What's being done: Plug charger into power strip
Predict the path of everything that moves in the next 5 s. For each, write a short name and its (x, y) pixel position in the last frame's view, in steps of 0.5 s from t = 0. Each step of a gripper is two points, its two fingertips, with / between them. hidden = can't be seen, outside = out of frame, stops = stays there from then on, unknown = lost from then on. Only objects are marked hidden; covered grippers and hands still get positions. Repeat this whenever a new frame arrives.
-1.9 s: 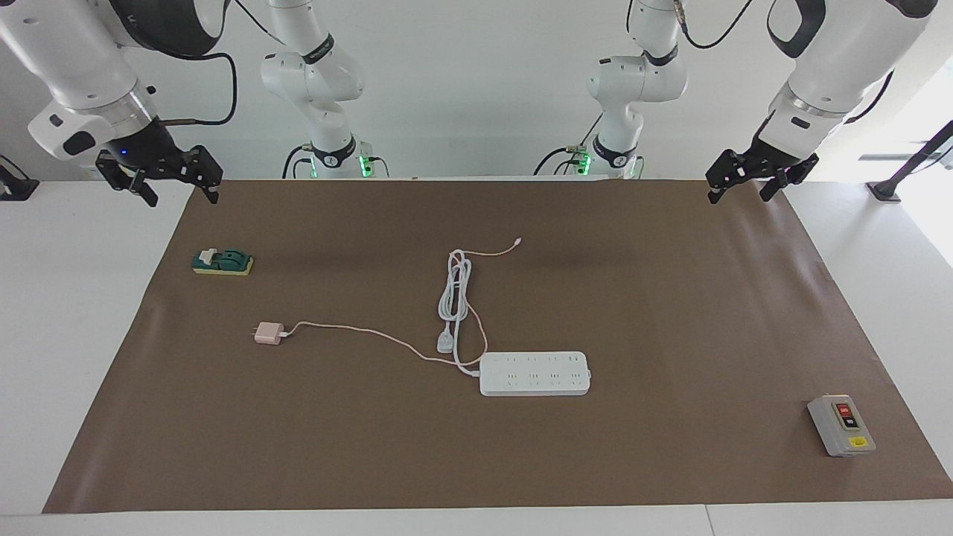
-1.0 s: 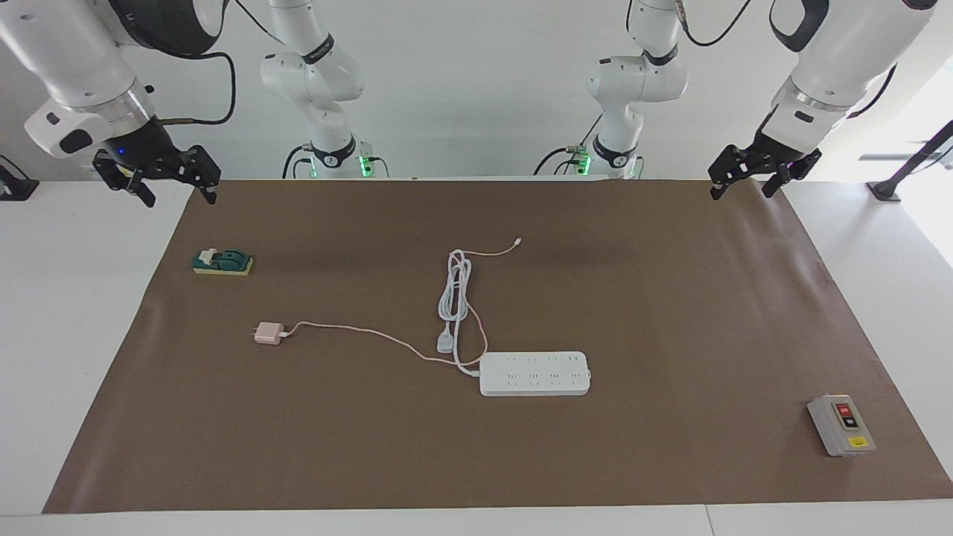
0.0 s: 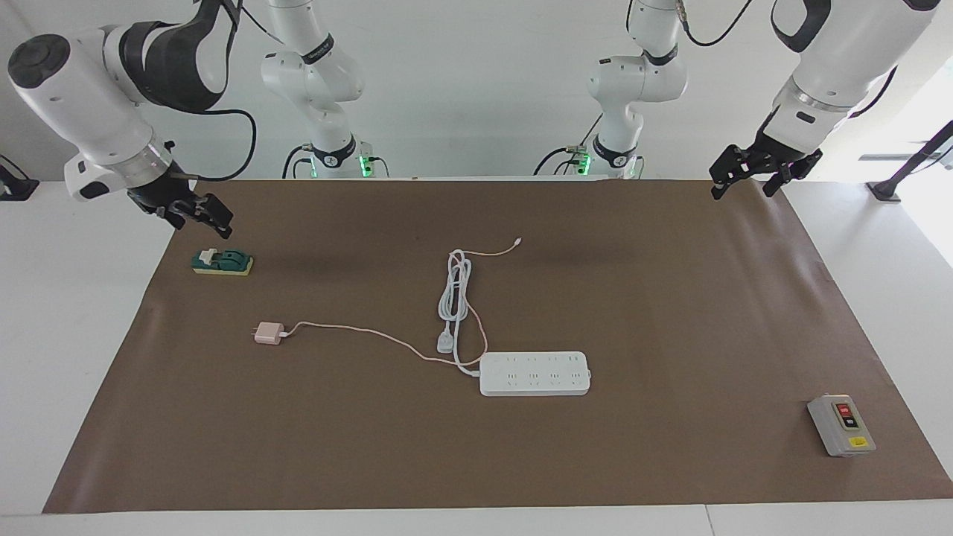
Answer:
pink charger with cable: (270, 333) (270, 333) (270, 333) (270, 333) (270, 333) (270, 333) (273, 332) (288, 326) (363, 299) (447, 285) (502, 280)
robot's left gripper: (719, 195)/(767, 191) (719, 194)/(767, 191) (738, 188)/(786, 184) (728, 200)/(776, 199) (643, 229)/(680, 240) (579, 266)/(598, 279) (570, 274)/(581, 287) (556, 285)/(562, 296) (551, 285)/(551, 312) (581, 292)/(577, 321) (586, 301)/(578, 327)
robot's right gripper: (183, 227)/(227, 236) (235, 260)/(251, 287) (257, 291)/(248, 326) (271, 307)/(260, 343) (273, 312)/(262, 348) (274, 318)/(263, 351) (274, 327)/(269, 345) (284, 323)/(280, 342) (365, 292)/(365, 313) (446, 281)/(447, 302) (499, 270)/(502, 290)

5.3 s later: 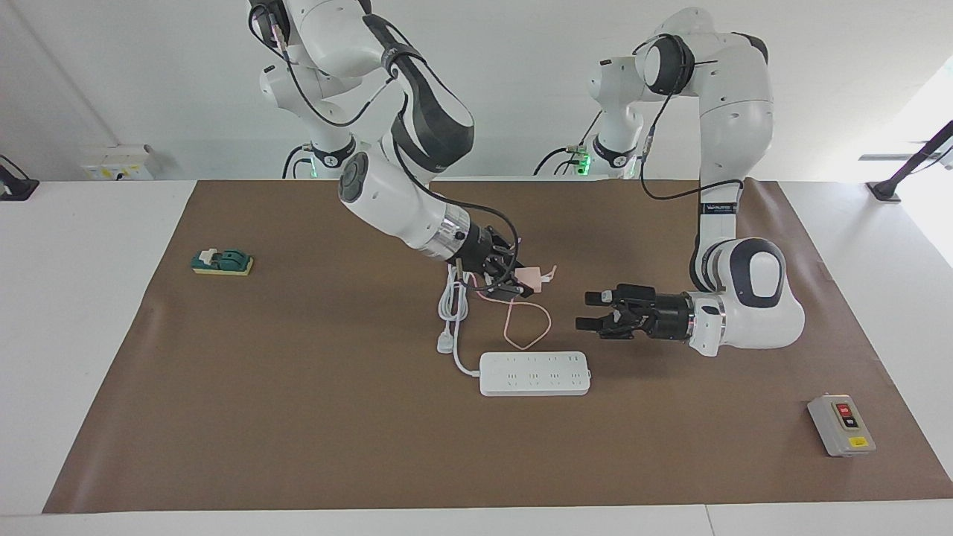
pink charger with cable: (529, 278) (557, 287) (571, 296) (574, 298) (575, 298) (575, 299) (575, 299) (575, 299) (575, 300) (588, 301) (622, 298)
robot's left gripper: (589, 299)/(580, 322) (601, 296)/(589, 318) (601, 289)/(589, 311) (601, 287)/(590, 312) (599, 283)/(590, 310) (600, 276)/(592, 306) (594, 283)/(587, 312) (581, 285)/(576, 314) (575, 292)/(572, 310) (574, 296)/(572, 306) (618, 296)/(621, 306)
robot's right gripper: (525, 274)/(529, 294) (554, 282)/(559, 303) (567, 292)/(573, 312) (570, 291)/(575, 312) (570, 292)/(575, 313) (569, 293)/(574, 314) (568, 294)/(574, 315) (568, 294)/(573, 315) (568, 294)/(573, 315) (569, 293)/(574, 315) (550, 291)/(557, 333)

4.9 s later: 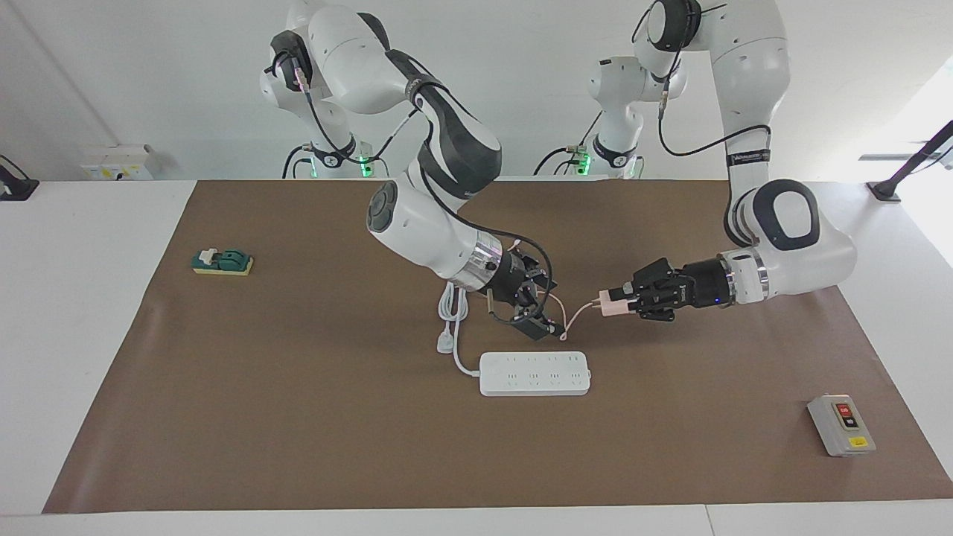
pink charger with cable: (614, 302) (679, 271) (743, 243) (735, 245) (750, 244) (739, 252) (693, 280) (638, 319) (598, 346) (585, 354) (582, 356)
robot's left gripper: (611, 297)/(613, 308) (675, 262)/(686, 268) (734, 238)/(751, 241) (725, 241)/(743, 245) (740, 242)/(758, 243) (737, 248)/(752, 242) (687, 292)/(695, 280) (643, 327)/(644, 312) (591, 360)/(589, 345) (589, 361)/(587, 347) (582, 363)/(580, 349)
robot's right gripper: (554, 289)/(561, 331) (481, 304)/(477, 352) (401, 302)/(391, 351) (334, 286)/(341, 326) (250, 269)/(278, 290) (197, 235)/(247, 236) (173, 197)/(229, 193) (170, 198)/(227, 195) (171, 189)/(228, 187) stops

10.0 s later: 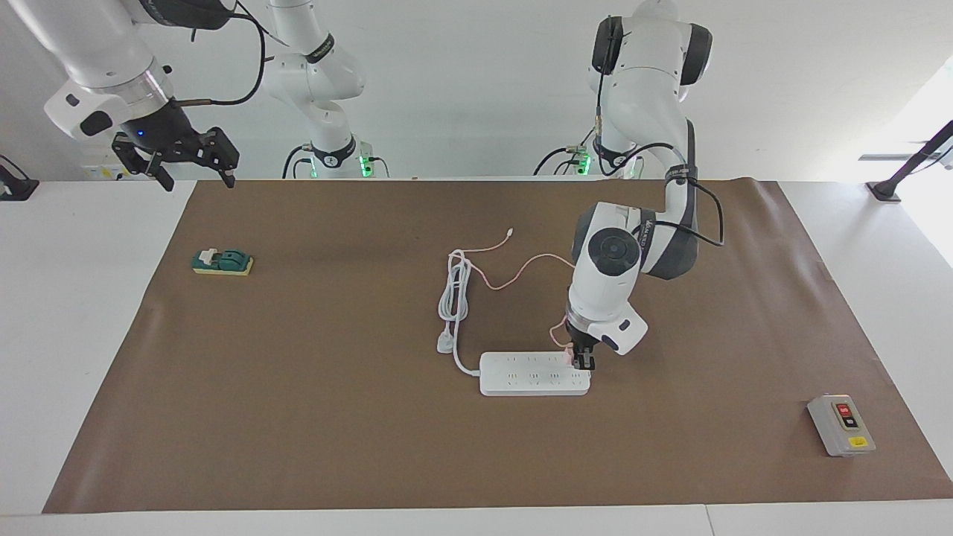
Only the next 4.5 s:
robot's left gripper: (578, 363)/(577, 348) (630, 362)/(630, 321) (711, 325)/(735, 293) (766, 293)/(808, 277) (774, 259)/(818, 246) (758, 220)/(803, 209) (733, 215)/(780, 209) (726, 208)/(772, 202) (713, 208)/(762, 204) (714, 208)/(762, 204)

